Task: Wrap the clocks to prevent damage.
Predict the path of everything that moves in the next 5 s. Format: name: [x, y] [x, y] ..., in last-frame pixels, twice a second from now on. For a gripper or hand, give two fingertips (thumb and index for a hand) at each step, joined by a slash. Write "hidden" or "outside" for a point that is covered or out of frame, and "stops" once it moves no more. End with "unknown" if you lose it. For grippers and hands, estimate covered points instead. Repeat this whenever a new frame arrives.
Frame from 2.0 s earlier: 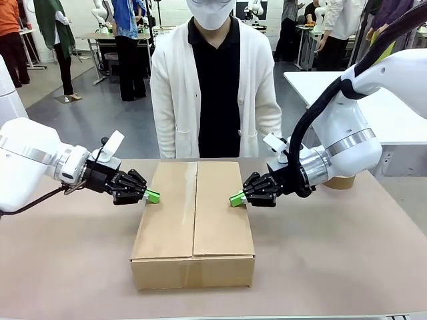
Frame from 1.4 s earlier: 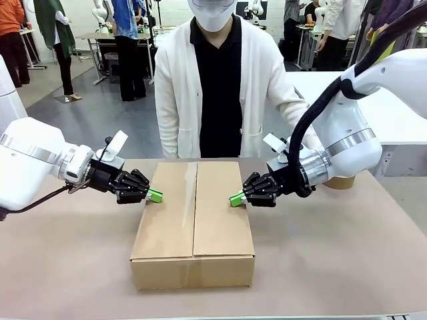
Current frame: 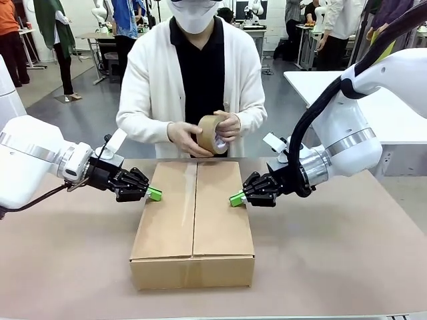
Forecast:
roll of brown packing tape: [213, 134] [205, 141] [196, 172] [193, 187] [193, 185] [192, 186] [192, 186] [192, 187] [192, 182] [193, 172] [193, 159]
hand on the left: [202, 130]/[212, 155] [204, 125]/[203, 132] [193, 163]/[194, 172] [189, 200]/[189, 210] [189, 228]/[186, 239] [192, 245]/[189, 258] [198, 248]/[192, 261] [203, 251]/[195, 264] [209, 251]/[198, 267] [213, 245]/[200, 270] [213, 243]/[200, 270]
hand on the right: [214, 113]/[216, 127] [199, 120]/[207, 133] [192, 148]/[204, 164] [189, 160]/[202, 177] [190, 161]/[202, 179] [193, 167]/[203, 182] [193, 168]/[203, 184] [192, 169]/[204, 185] [191, 163]/[203, 179] [190, 148]/[201, 160] [189, 136]/[201, 146]

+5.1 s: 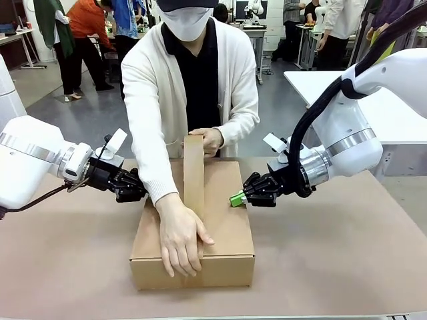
roll of brown packing tape: [193, 156] [195, 155] [196, 153] [197, 152] [197, 162] [197, 165] [197, 166] [198, 166] [199, 165] [277, 170] [340, 174]
hand on the left: [213, 243]/[200, 270] [214, 242]/[200, 270] [215, 242]/[200, 270] [216, 241]/[200, 269] [216, 244]/[200, 270] [216, 223]/[203, 248] [214, 198]/[206, 219] [210, 182]/[209, 195] [206, 167]/[211, 172] [201, 166]/[206, 173] [193, 159]/[197, 169]
hand on the right: [189, 133]/[202, 143] [192, 136]/[203, 145] [194, 138]/[204, 146] [197, 141]/[206, 147] [195, 152]/[204, 157] [195, 156]/[205, 160] [195, 156]/[206, 161] [196, 156]/[206, 161] [196, 155]/[206, 161] [270, 158]/[281, 162] [324, 157]/[337, 160]

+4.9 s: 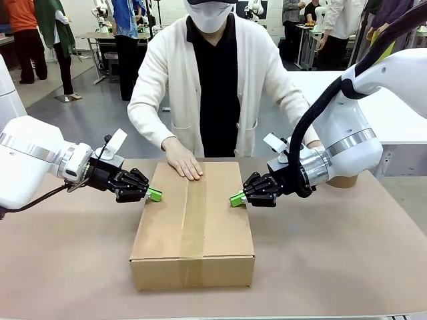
brown cardboard box: [193, 226] [193, 226] [193, 226] [193, 226] [193, 226] [192, 222] [207, 205] [246, 168] [284, 131] [316, 107] [337, 99]
hand on the left: [197, 165]/[202, 175] [180, 137]/[175, 145] outside outside [151, 149]/[149, 159] [158, 154]/[150, 171] [177, 149]/[167, 170] [210, 128]/[209, 146] [243, 106]/[251, 122] [278, 94]/[293, 106] [314, 91]/[330, 101]
hand on the right: [329, 161]/[341, 163] [305, 141]/[320, 145] outside outside [246, 150]/[248, 159] [238, 154]/[245, 171] [240, 147]/[250, 167] [256, 124]/[268, 135] [273, 101]/[285, 102] [286, 85]/[294, 86] [302, 78]/[304, 85]
robot's left gripper: [162, 199]/[162, 199] [162, 199]/[162, 199] [162, 198]/[162, 198] [121, 151]/[121, 151] [65, 137]/[65, 137] [66, 137]/[66, 137] [66, 137]/[66, 137] [62, 140]/[68, 133] [50, 128]/[65, 115] [44, 135]/[64, 119] [37, 136]/[59, 118]
robot's right gripper: [232, 204]/[232, 204] [232, 204]/[232, 204] [232, 203]/[232, 204] [263, 167]/[264, 168] [322, 134]/[322, 135] [320, 136]/[320, 137] [320, 136]/[320, 136] [320, 132]/[323, 138] [327, 121]/[336, 135] [330, 128]/[340, 145] [332, 127]/[343, 145]

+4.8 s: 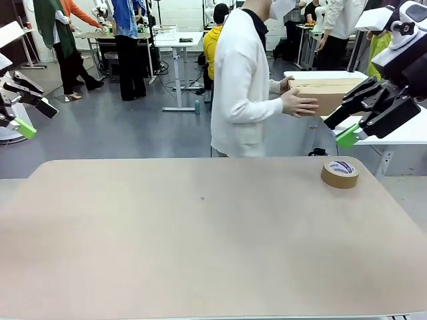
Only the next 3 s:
brown cardboard box: [328, 98] [351, 101] [367, 104] [375, 105] stops
hand on the left: [299, 90]/[318, 100] [336, 92]/[350, 102] [351, 98]/[367, 108] stops
hand on the right: [293, 77]/[294, 83] [317, 80]/[318, 87] [332, 84]/[334, 91] [334, 86]/[337, 94] stops
robot's left gripper: [37, 136]/[59, 117] [37, 137]/[60, 118] [15, 122]/[34, 105] outside/[15, 98] outside/[15, 94] stops
robot's right gripper: [332, 128]/[342, 146] [332, 127]/[343, 145] [367, 112]/[377, 127] [389, 94]/[402, 116] [386, 105]/[399, 125] [389, 103]/[403, 124] [389, 103]/[402, 124]

